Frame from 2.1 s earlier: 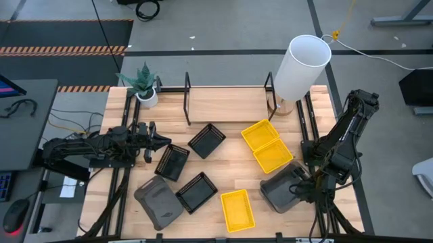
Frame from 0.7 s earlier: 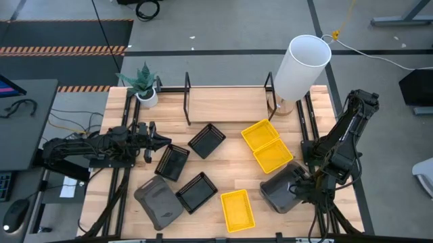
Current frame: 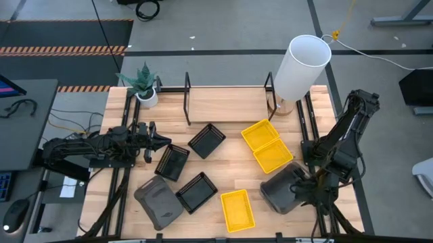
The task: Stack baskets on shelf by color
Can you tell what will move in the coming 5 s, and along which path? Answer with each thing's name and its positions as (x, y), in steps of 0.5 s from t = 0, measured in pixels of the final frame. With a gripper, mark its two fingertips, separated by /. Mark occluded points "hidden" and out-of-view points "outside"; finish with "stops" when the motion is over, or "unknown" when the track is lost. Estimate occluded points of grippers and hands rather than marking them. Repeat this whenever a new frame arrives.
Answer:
translucent grey container: (286, 188) (286, 190) (285, 185) (282, 180) (281, 178) (282, 179) stops
translucent grey container: (286, 189) (286, 191) (284, 186) (282, 181) (281, 180) (282, 181) stops
robot's right gripper: (302, 206)/(297, 199) (299, 203)/(294, 195) (295, 199)/(292, 195) (292, 195)/(291, 195) (290, 194)/(290, 194) (290, 194)/(290, 194) (293, 198)/(291, 196) (296, 204)/(289, 195) (296, 205)/(287, 193) (295, 200)/(286, 187) (287, 198)/(280, 184)

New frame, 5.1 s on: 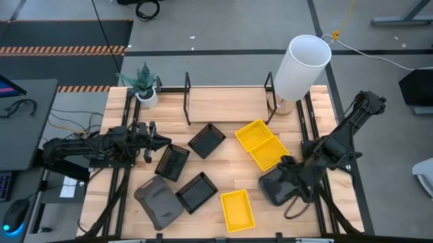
robot's left gripper: (172, 140)/(172, 141) (172, 140)/(172, 141) (172, 140)/(172, 141) (172, 140)/(172, 141) (172, 140)/(172, 141) (172, 140)/(172, 141) (171, 139)/(171, 140) (169, 135)/(169, 136) (173, 144)/(173, 144) (179, 147)/(180, 151) (179, 165)/(179, 172)
robot's right gripper: (284, 196)/(278, 183) (265, 188)/(261, 175) (265, 189)/(261, 175) (265, 187)/(261, 173) (246, 190)/(240, 175) (259, 175)/(254, 160) (258, 164)/(253, 148) (247, 170)/(243, 154) (243, 157)/(241, 141) stops

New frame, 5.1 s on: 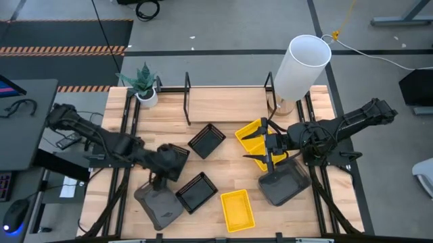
robot's left gripper: (178, 170)/(178, 177) (169, 197)/(169, 202) (169, 201)/(173, 204) (176, 211)/(180, 213) (179, 217)/(183, 220) (179, 221)/(183, 224) (177, 218)/(184, 223) (177, 215)/(184, 221) (174, 216)/(180, 222) (171, 222)/(171, 222) (168, 232)/(168, 232)
robot's right gripper: (243, 156)/(241, 140) (244, 159)/(241, 143) (247, 166)/(243, 150) (248, 168)/(244, 152) stops

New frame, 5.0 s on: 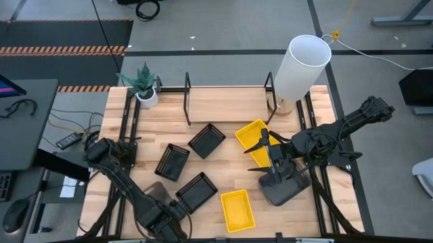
translucent grey container: (284, 181) (284, 181) (284, 181) (284, 181) (280, 182) (273, 185) (267, 187) (263, 187) (256, 187) (254, 185) (251, 185)
translucent grey container: (284, 182) (284, 182) (284, 182) (284, 182) (280, 183) (273, 186) (267, 188) (263, 188) (256, 188) (254, 186) (251, 186)
translucent grey container: (158, 207) (175, 196) (218, 185) (262, 174) (275, 173) (270, 177) (265, 182) (261, 182) (254, 184) (253, 182) (248, 180)
yellow basket: (237, 211) (237, 211) (237, 211) (237, 211) (237, 212) (235, 213) (233, 215) (232, 215) (227, 218) stops
robot's left gripper: (168, 232)/(168, 232) (173, 223)/(173, 224) (221, 203)/(221, 203) (255, 191)/(254, 192) (264, 187)/(263, 187) (250, 197)/(249, 197) (247, 198)/(247, 198) (242, 193)/(242, 193) (234, 190)/(234, 190) (233, 188)/(233, 188) (227, 188)/(227, 188)
robot's right gripper: (248, 170)/(243, 154) (249, 173)/(244, 157) (270, 167)/(263, 152) (304, 140)/(295, 126) (314, 133)/(304, 118) stops

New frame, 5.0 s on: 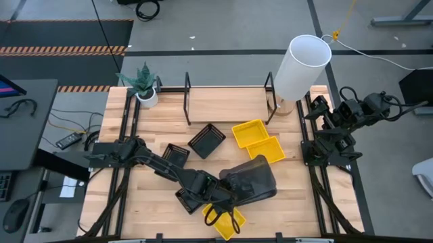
translucent grey container: (251, 185) (249, 185) (247, 184) (247, 184) (247, 184) (244, 183) (242, 181) (239, 173) (238, 151) (235, 123) (233, 110)
translucent grey container: (251, 186) (249, 185) (247, 185) (247, 185) (247, 185) (244, 183) (242, 182) (239, 174) (239, 152) (235, 123) (233, 111)
translucent grey container: (248, 180) (247, 182) (246, 184) (246, 184) (246, 184) (244, 182) (242, 181) (238, 172) (237, 149) (234, 121) (232, 109)
yellow basket: (224, 219) (222, 219) (219, 219) (219, 219) (219, 219) (217, 220) stops
robot's left gripper: (227, 188)/(227, 188) (226, 188)/(224, 189) (228, 187)/(222, 190) (227, 188)/(221, 194) (227, 187)/(221, 193) (223, 190)/(222, 191) (221, 195)/(220, 195) (220, 194)/(220, 195) (224, 168)/(223, 169) (226, 135)/(226, 136) (225, 123)/(225, 124)
robot's right gripper: (313, 134)/(303, 119) (313, 134)/(303, 119) (313, 134)/(303, 119) (311, 136)/(301, 121) (309, 137)/(300, 122) (309, 137)/(300, 122) (308, 135)/(299, 121) (308, 132)/(300, 118) (294, 145)/(287, 131) stops

